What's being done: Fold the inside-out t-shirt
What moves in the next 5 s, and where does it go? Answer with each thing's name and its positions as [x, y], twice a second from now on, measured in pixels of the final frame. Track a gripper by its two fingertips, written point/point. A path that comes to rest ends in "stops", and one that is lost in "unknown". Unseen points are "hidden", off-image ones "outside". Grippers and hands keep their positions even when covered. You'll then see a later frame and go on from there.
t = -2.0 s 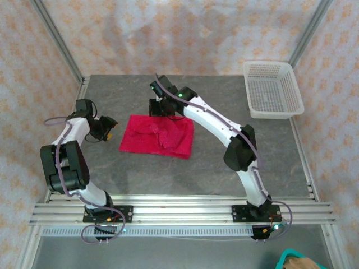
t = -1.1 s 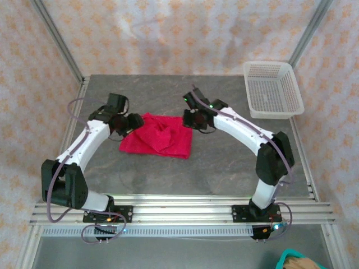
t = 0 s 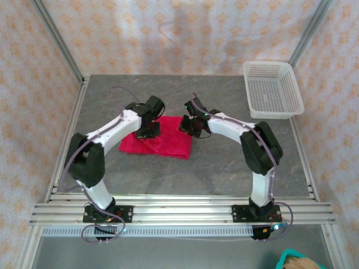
robot's left gripper: [150, 136]/[150, 136] [126, 155]/[140, 151] [140, 126]/[151, 123] [139, 115]/[140, 115] [128, 123]/[141, 117] [147, 123]/[151, 122] [136, 115]/[139, 113] [129, 132]/[135, 129] [141, 138]/[145, 136] [124, 139]/[125, 139] [116, 147]/[126, 142]
robot's right gripper: [181, 129]/[184, 130] [180, 135]/[182, 136] [179, 135]/[181, 137] [179, 137]/[181, 139] [182, 141]/[184, 142] [181, 142]/[184, 143] [184, 144]/[186, 145] stops

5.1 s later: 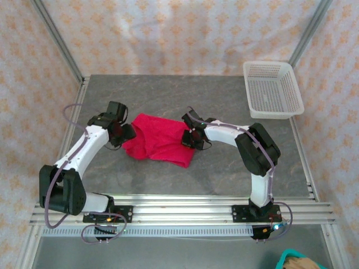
red t-shirt: [159, 141] [160, 141] [162, 141] [167, 143] [172, 142] [180, 141] [180, 141] [180, 142] [181, 141] [182, 139] [183, 136]
robot's left gripper: [122, 141]/[132, 136] [138, 143]/[143, 141] [123, 143]/[124, 143] [137, 141]/[146, 138] [151, 132]/[157, 130] [149, 106]/[156, 103] [148, 119]/[158, 116] [148, 126]/[156, 123] [152, 119]/[152, 119] [155, 109]/[155, 108] [154, 108]/[165, 104]
robot's right gripper: [186, 145]/[187, 146] [186, 145]/[187, 146] [191, 147]/[192, 148] [186, 136]/[190, 137] [195, 144]/[197, 144] [193, 118]/[198, 119] [185, 113]/[193, 114] [186, 115]/[196, 116] [191, 113]/[192, 113] [202, 110]/[202, 110] [206, 108]/[214, 110]

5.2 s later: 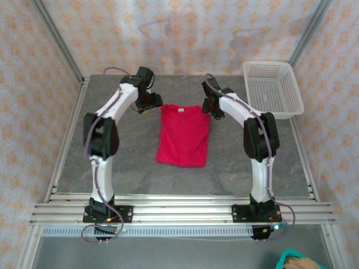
robot's left gripper: [148, 110]/[160, 107] [162, 147]/[172, 143] [155, 131]/[168, 127] [151, 111]/[162, 108] [151, 113]/[161, 109] [160, 121]/[168, 117] [173, 121]/[179, 119] [167, 120]/[176, 118] [165, 120]/[174, 118] [173, 118]/[173, 118] [173, 101]/[174, 101]
robot's right gripper: [207, 111]/[215, 113] [201, 125]/[203, 126] [203, 116]/[214, 121] [202, 113]/[213, 117] [200, 116]/[203, 117] [201, 119]/[203, 120] [201, 119]/[203, 120] [201, 119]/[203, 120] [200, 119]/[203, 120] [200, 119]/[202, 120] [200, 100]/[201, 101]

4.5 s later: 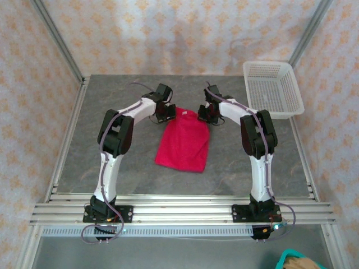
red t-shirt: [183, 141] [183, 134] [183, 127] [184, 120] [184, 115] stops
robot's left gripper: [173, 118]/[173, 118] [173, 100]/[174, 100] [170, 75]/[170, 75] [169, 133]/[170, 133] [170, 104]/[170, 104] [164, 111]/[167, 111] [151, 105]/[161, 103] [168, 119]/[174, 115] [159, 112]/[167, 109] [166, 107]/[176, 105] [185, 110]/[194, 107]
robot's right gripper: [200, 119]/[202, 120] [200, 99]/[201, 99] [199, 72]/[200, 73] [197, 126]/[198, 127] [199, 102]/[200, 103] [197, 107]/[201, 109] [204, 101]/[210, 105] [194, 118]/[196, 119] [195, 112]/[199, 116] [196, 108]/[199, 111] [216, 101]/[221, 105]

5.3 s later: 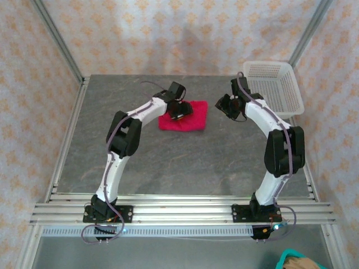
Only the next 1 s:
red t-shirt: [183, 116] [131, 107] [130, 108]
robot's left gripper: [181, 116]/[189, 113] [131, 107]/[139, 102] [115, 105]/[135, 101]
robot's right gripper: [218, 107]/[223, 111] [221, 107]/[227, 111] [236, 118]/[252, 125]

